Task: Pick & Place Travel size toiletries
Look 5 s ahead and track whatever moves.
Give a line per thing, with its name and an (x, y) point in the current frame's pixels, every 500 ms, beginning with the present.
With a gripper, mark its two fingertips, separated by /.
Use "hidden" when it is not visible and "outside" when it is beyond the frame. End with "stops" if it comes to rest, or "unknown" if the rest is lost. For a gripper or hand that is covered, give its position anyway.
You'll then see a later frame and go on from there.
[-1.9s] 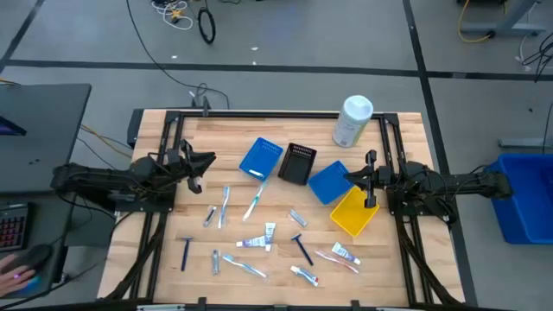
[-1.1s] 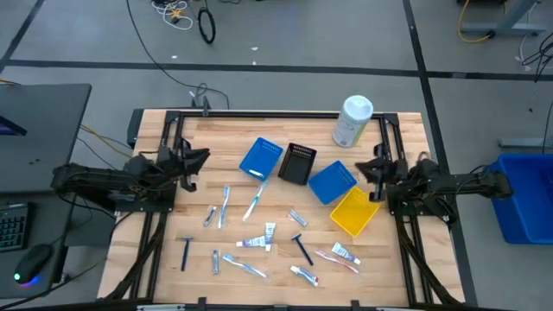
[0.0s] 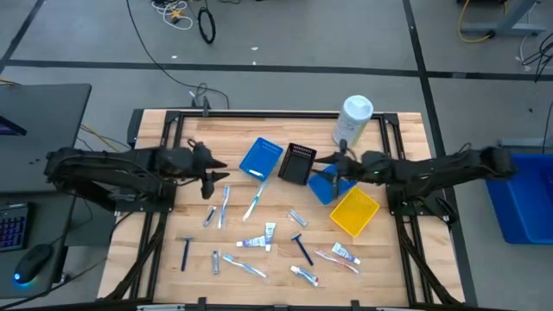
blue and white wrapped toothbrush: (224, 206) (223, 206) (222, 206) (221, 206) (242, 176) (256, 149) (261, 151) (264, 157) stops
robot's left gripper: (227, 167)/(229, 175) (224, 184)/(228, 190) (222, 195)/(228, 200) (229, 199)/(229, 199) (254, 174)/(254, 175) (262, 137)/(262, 137) (266, 150)/(267, 151) (268, 149)/(270, 154) (267, 144)/(270, 151) (249, 156)/(251, 162) (255, 170)/(256, 176)
robot's right gripper: (310, 170)/(312, 161) (303, 174)/(306, 160) (303, 173)/(306, 160) (302, 171)/(305, 159) (302, 171)/(305, 159) (302, 171)/(305, 158) (302, 170)/(305, 158) (302, 171)/(305, 158) (302, 172)/(305, 157) (301, 187)/(301, 175) (308, 230)/(305, 218)

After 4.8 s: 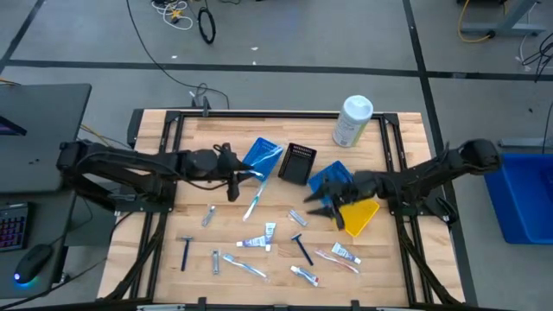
dark blue razor: (302, 249) (302, 249) (302, 249) (302, 249) (302, 249) (302, 249) (302, 249) (300, 247) (297, 240) (295, 232) (284, 212)
robot's left gripper: (255, 169)/(256, 174) (255, 170)/(256, 175) (255, 172)/(256, 178) (255, 172)/(256, 178) (255, 172)/(256, 177) (255, 171)/(256, 176) (255, 171)/(256, 176) (255, 171)/(256, 176) (255, 171)/(256, 176) (258, 173)/(259, 178) (271, 184)/(271, 191)
robot's right gripper: (306, 215)/(303, 204) (300, 243)/(299, 230) (300, 239)/(297, 226) (300, 236)/(297, 226) (300, 238)/(298, 230) (298, 237)/(296, 231) (299, 237)/(298, 234) (298, 237)/(297, 235) (296, 232)/(296, 232) (293, 218)/(293, 218) (285, 197)/(285, 197)

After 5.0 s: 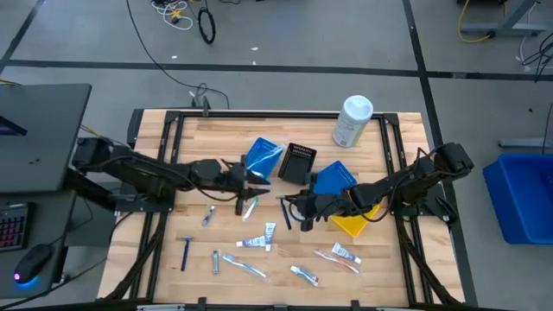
dark blue razor: (284, 212) (284, 212) (284, 210) (283, 206) (283, 204) (283, 196) (288, 180) (293, 166) stops
robot's left gripper: (271, 184)/(271, 191) (280, 191)/(280, 200) (280, 191)/(279, 197) (279, 191)/(279, 194) (279, 190)/(279, 193) (276, 184)/(277, 187) (278, 167)/(279, 170) (286, 150)/(286, 152) (295, 154)/(294, 156) (294, 154)/(292, 160) (289, 158)/(288, 168)
robot's right gripper: (285, 197)/(285, 197) (285, 197)/(285, 197) (285, 194)/(285, 194) (284, 192)/(285, 192) (284, 194)/(285, 189) (287, 195)/(289, 184) (308, 184)/(312, 172) (315, 182)/(318, 171) (316, 182)/(319, 171) (316, 182)/(319, 171) (314, 187)/(319, 176)

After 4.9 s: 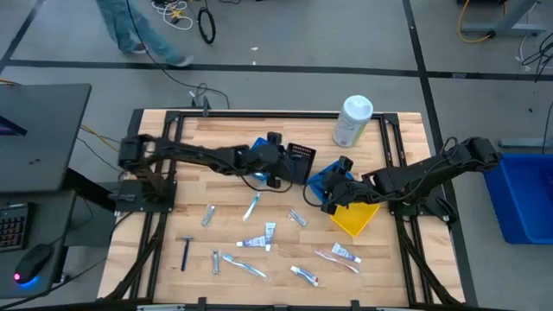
silver nail clipper: (298, 218) (298, 218) (298, 218) (298, 218) (299, 216) (315, 203) (334, 186) hidden (333, 189) stops
robot's left gripper: (292, 153)/(291, 162) (265, 168)/(265, 177) (254, 178)/(256, 185) (254, 176)/(256, 184) (253, 173)/(255, 180) (253, 172)/(255, 179) (253, 171)/(255, 178) (252, 169)/(255, 176) (252, 169)/(254, 176) (250, 165)/(254, 172) (250, 165)/(253, 171)
robot's right gripper: (315, 186)/(319, 174) (313, 193)/(317, 183) (294, 215)/(297, 203) (298, 222)/(301, 212) (302, 220)/(302, 217) (320, 193)/(321, 190) (338, 189)/(340, 185) (321, 198)/(324, 188) (329, 244)/(330, 234) (352, 262)/(353, 251) (352, 260)/(353, 250)

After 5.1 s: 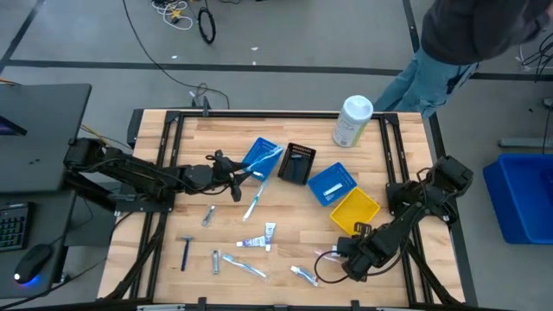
small toothpaste tube: (346, 253) (341, 245) hidden hidden (355, 213) stops
teal and white wrapped toothbrush: (255, 200) (255, 200) (255, 200) (255, 200) (255, 200) (255, 200) (255, 200) (255, 200) (255, 199) (254, 198) (262, 180)
robot's left gripper: (250, 165)/(253, 171) (250, 164)/(253, 171) (250, 165)/(253, 171) (251, 167)/(254, 173) (257, 176)/(260, 183) (262, 184)/(264, 191) (267, 194)/(270, 202) (259, 193)/(264, 202) (249, 196)/(257, 204) (250, 200)/(254, 203) (255, 187)/(255, 187)
robot's right gripper: (352, 259)/(353, 250) (344, 257)/(345, 251) (364, 213)/(366, 207) (362, 213)/(364, 201) (322, 195)/(326, 181) (298, 185)/(302, 173) (301, 183)/(304, 173) (308, 183)/(311, 175) stops

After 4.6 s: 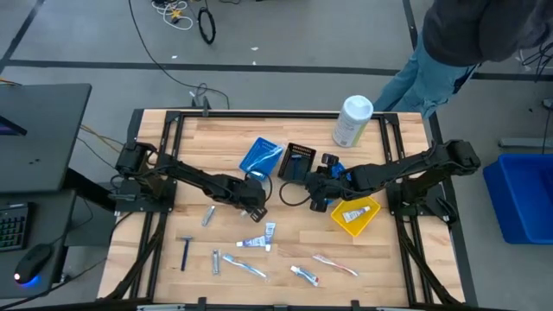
teal and white wrapped toothbrush: (254, 198) (264, 175) (269, 161) (267, 159) stops
robot's left gripper: (253, 201)/(255, 203) (257, 183)/(257, 183) (265, 154)/(265, 154) (260, 155)/(261, 156) (264, 154)/(268, 158) (265, 151)/(268, 156) (243, 169)/(245, 174) (227, 179)/(230, 183) (223, 208)/(225, 211) (198, 233)/(204, 237) (181, 231)/(185, 240)
robot's right gripper: (309, 183)/(311, 175) (311, 183)/(313, 174) (311, 183)/(313, 175) (311, 183)/(313, 174) (314, 184)/(316, 174) (315, 184)/(319, 175) (316, 191)/(319, 181) (312, 193)/(315, 183) (304, 193)/(307, 182) (299, 188)/(300, 176) (296, 185)/(297, 174)

